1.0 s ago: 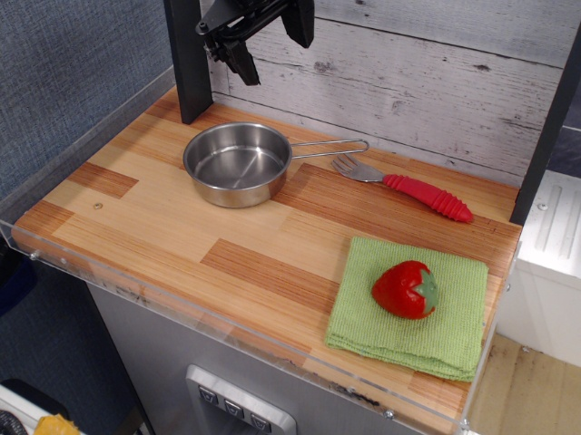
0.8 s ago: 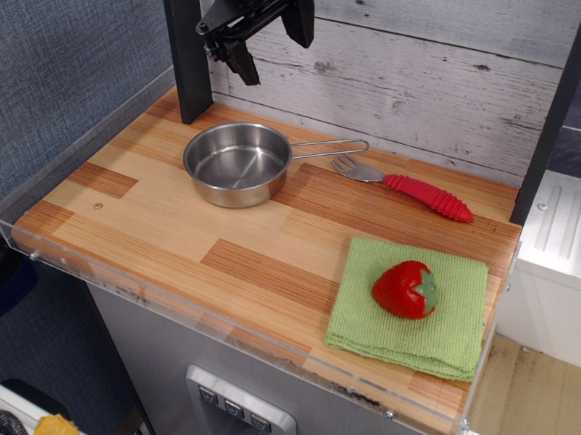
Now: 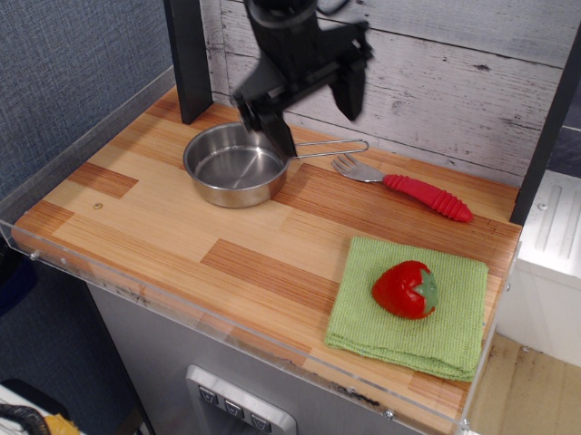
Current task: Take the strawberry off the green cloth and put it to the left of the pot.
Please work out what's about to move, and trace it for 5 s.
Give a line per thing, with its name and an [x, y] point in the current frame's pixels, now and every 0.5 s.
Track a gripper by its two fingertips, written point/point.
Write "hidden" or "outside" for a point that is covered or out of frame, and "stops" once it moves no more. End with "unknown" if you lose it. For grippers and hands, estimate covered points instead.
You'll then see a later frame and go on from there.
red toy strawberry: [406, 290] [406, 290] [406, 290] [408, 290] [412, 291] [407, 255] [400, 193] [312, 134] [219, 101] [175, 125] [141, 150]
black robot gripper: [290, 156]/[352, 119] [336, 228]/[405, 189] [379, 297]/[448, 257] [390, 322]/[455, 288] [398, 333]/[458, 304] [392, 297]/[451, 266] [384, 237]/[444, 203] [302, 175]/[354, 137] [214, 140]/[259, 98] [171, 163]/[212, 123] [138, 186]/[176, 149]

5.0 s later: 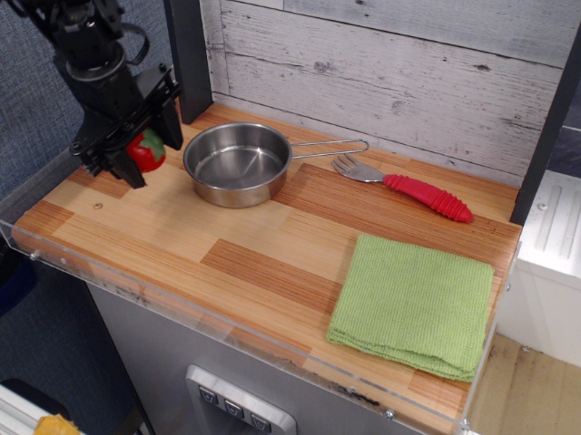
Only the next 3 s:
red toy strawberry: [141, 150] [125, 166] [125, 179] stops
black robot gripper: [138, 186]/[176, 149] [122, 200]/[159, 165] [122, 214]/[160, 176] [123, 206]/[166, 166] [128, 174]/[172, 132] [145, 131]/[193, 86] [158, 115]/[208, 69]

